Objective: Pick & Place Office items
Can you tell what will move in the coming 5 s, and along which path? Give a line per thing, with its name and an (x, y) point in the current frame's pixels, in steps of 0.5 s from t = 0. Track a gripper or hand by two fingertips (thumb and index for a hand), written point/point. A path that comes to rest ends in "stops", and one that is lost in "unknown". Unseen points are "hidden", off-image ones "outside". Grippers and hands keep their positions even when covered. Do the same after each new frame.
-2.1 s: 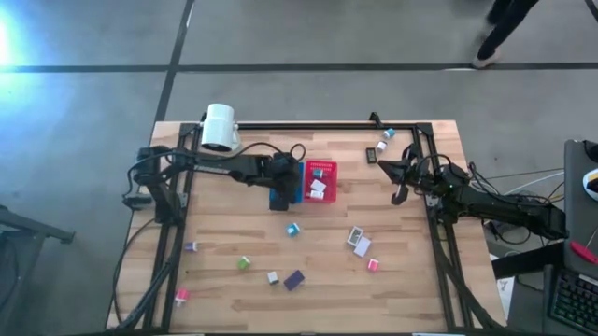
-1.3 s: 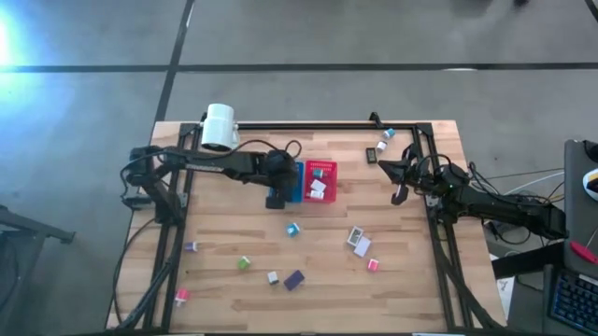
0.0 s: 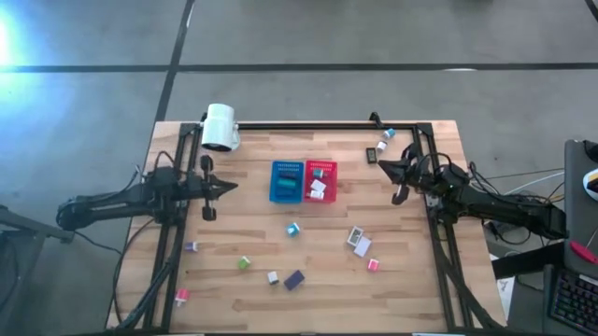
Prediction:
robot's right gripper: (378, 162)/(378, 162) (381, 163)/(381, 163) (385, 162)/(385, 162) (378, 163)/(379, 161) (382, 165)/(386, 156) (380, 209)/(384, 200) (378, 269)/(377, 252) (370, 277)/(371, 257) (374, 279)/(376, 258) (373, 277)/(375, 257) (375, 273)/(376, 259)

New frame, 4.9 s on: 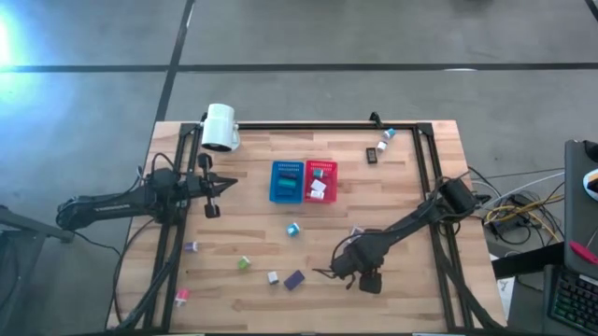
robot's right gripper: (375, 274)/(376, 258) (375, 273)/(376, 264) (380, 268)/(378, 260) (372, 267)/(364, 255) (368, 270)/(358, 258) (370, 271)/(360, 261) (369, 271)/(361, 264) (362, 270)/(358, 264) (345, 211)/(344, 202) (366, 187)/(365, 179) (369, 187)/(369, 180)

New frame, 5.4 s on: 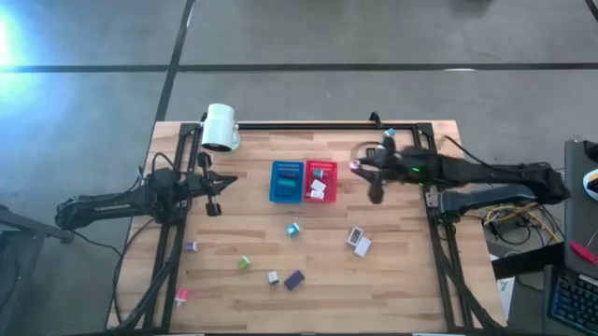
pink and white stamp: (355, 165) hidden hidden hidden (322, 185) stops
robot's left gripper: (237, 178)/(238, 178) (237, 178)/(238, 178) (237, 178)/(238, 178) (238, 178)/(238, 178) (238, 178)/(238, 178) (238, 178)/(238, 178) (241, 163)/(241, 164) (250, 192)/(251, 193) (282, 240)/(285, 248) (287, 258)/(292, 275) (292, 270)/(298, 287)
robot's right gripper: (353, 170)/(355, 163) (321, 176)/(323, 170) (318, 188)/(319, 180) (322, 183)/(324, 169) (358, 157)/(359, 151) (378, 170)/(378, 169) stops

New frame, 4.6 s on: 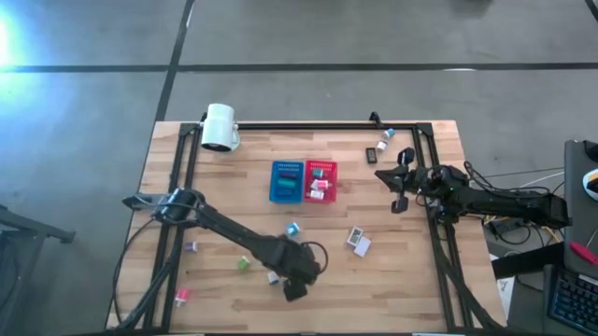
purple ink pad: hidden hidden hidden hidden (264, 191) (254, 173) (266, 151) hidden hidden (284, 175) (284, 175)
robot's left gripper: (289, 262)/(294, 279) (292, 270)/(298, 287) (290, 265)/(294, 279) (298, 265)/(298, 274) (278, 198)/(281, 208) (252, 173)/(256, 181) (271, 154)/(274, 162) (279, 172)/(280, 179) (281, 160)/(283, 181) (276, 176)/(274, 188) (271, 186)/(271, 186)
robot's right gripper: (375, 172)/(375, 172) (375, 173)/(375, 172) (375, 172)/(375, 171) (374, 172)/(374, 172) (373, 179)/(373, 179) (374, 174)/(374, 174) (372, 159)/(372, 158) (367, 160)/(367, 160) (362, 162)/(362, 162) (362, 163)/(362, 163) (380, 133)/(380, 133)

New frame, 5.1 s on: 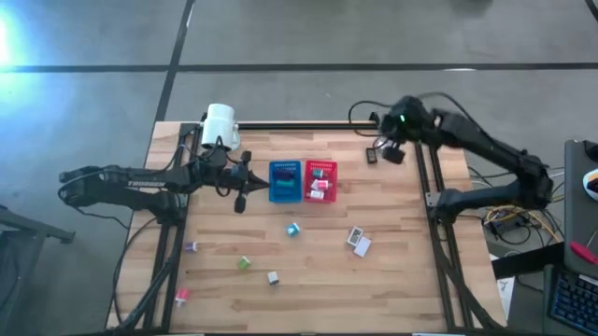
white stamp: (381, 147) (381, 147) (381, 147) (381, 147) hidden hidden hidden hidden (317, 189) stops
human hand: outside (431, 320)/(470, 316) (412, 303)/(440, 293) (410, 304)/(437, 293) (416, 305)/(439, 294) (419, 318)/(446, 307) (418, 329)/(451, 322) outside outside outside outside
robot's right gripper: (385, 130)/(385, 130) (383, 140)/(380, 134) (386, 148)/(378, 139) (386, 155)/(379, 147) (390, 151)/(386, 146) (385, 154)/(382, 150) (359, 148)/(357, 142) (335, 171)/(334, 165) (330, 184)/(328, 178) (334, 172)/(332, 155) (341, 149)/(343, 136)

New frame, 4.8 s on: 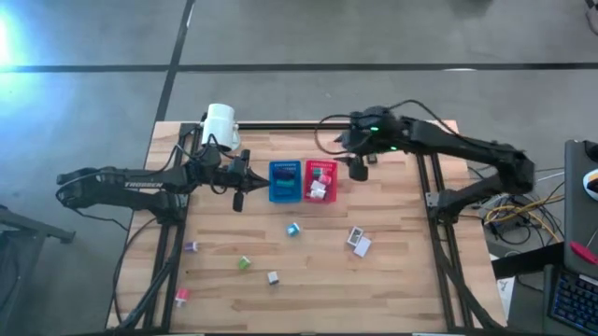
black ink pad: (371, 155) (371, 155) (371, 155) (371, 155) hidden hidden hidden hidden (360, 162) (307, 180) hidden
robot's left gripper: (271, 184)/(271, 184) (271, 184)/(271, 184) (271, 184)/(271, 184) (270, 186)/(270, 187) (268, 189)/(268, 190) (268, 190)/(268, 191) (268, 190)/(268, 191) (268, 190)/(268, 191) (268, 187)/(268, 188) (261, 183)/(261, 183) (257, 186)/(257, 187)
robot's right gripper: (335, 159)/(335, 143) (354, 158)/(355, 152) (368, 149)/(368, 148) (377, 151)/(378, 142) (373, 162)/(373, 146) (371, 168)/(371, 153) (359, 161)/(363, 150) (349, 153)/(349, 138) (356, 170)/(357, 156) (306, 186)/(306, 170) (283, 191)/(282, 175)

